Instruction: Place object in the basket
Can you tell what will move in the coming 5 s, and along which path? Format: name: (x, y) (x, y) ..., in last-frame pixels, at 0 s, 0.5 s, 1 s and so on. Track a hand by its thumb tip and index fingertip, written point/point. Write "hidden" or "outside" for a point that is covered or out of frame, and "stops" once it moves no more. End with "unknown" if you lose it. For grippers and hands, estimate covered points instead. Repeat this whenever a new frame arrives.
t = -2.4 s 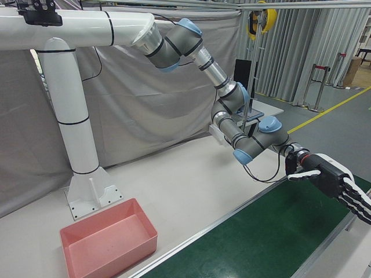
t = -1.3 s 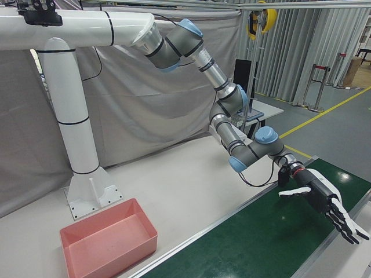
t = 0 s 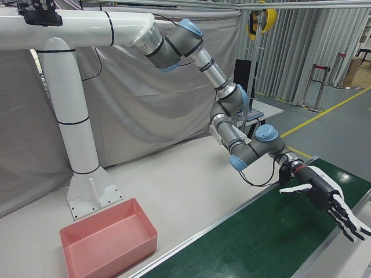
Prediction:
five-fingered robot hand: (280, 191)/(364, 240) (280, 191)/(365, 239) (280, 190)/(365, 239) (279, 189)/(364, 238) (278, 187)/(363, 237) (279, 185)/(364, 234) (279, 183)/(366, 232) (280, 183)/(367, 231) (280, 185)/(368, 233) (276, 187)/(364, 238) (271, 191)/(357, 247)

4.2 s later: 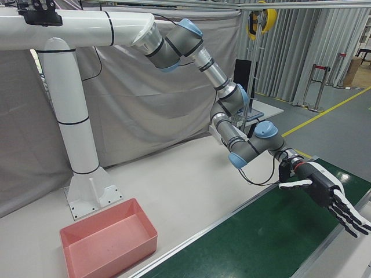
yellow-capped drink bottle: hidden hidden hidden hidden hidden (179, 275) (189, 273) (199, 271) (207, 268) (216, 265) (224, 262)
five-fingered robot hand: (279, 185)/(368, 234) (274, 189)/(361, 242) (268, 193)/(354, 251) (262, 197)/(346, 259) (251, 204)/(334, 271) (243, 208)/(322, 277) (237, 210)/(310, 277) (231, 214)/(298, 277) (219, 220)/(278, 277) (207, 226)/(258, 277) (195, 232)/(238, 277)

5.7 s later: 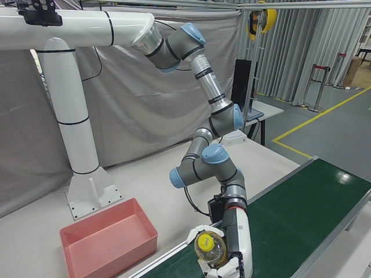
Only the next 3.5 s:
yellow-capped drink bottle: (213, 253) (153, 243) (120, 235) (109, 229) (99, 224) (105, 222) (120, 223) (132, 224)
five-fingered robot hand: (188, 242)/(199, 262) (131, 223)/(136, 253) (102, 210)/(102, 244) (96, 202)/(90, 236) (91, 193)/(79, 228) (91, 187)/(72, 227) (95, 181)/(68, 230) (99, 177)/(66, 232)

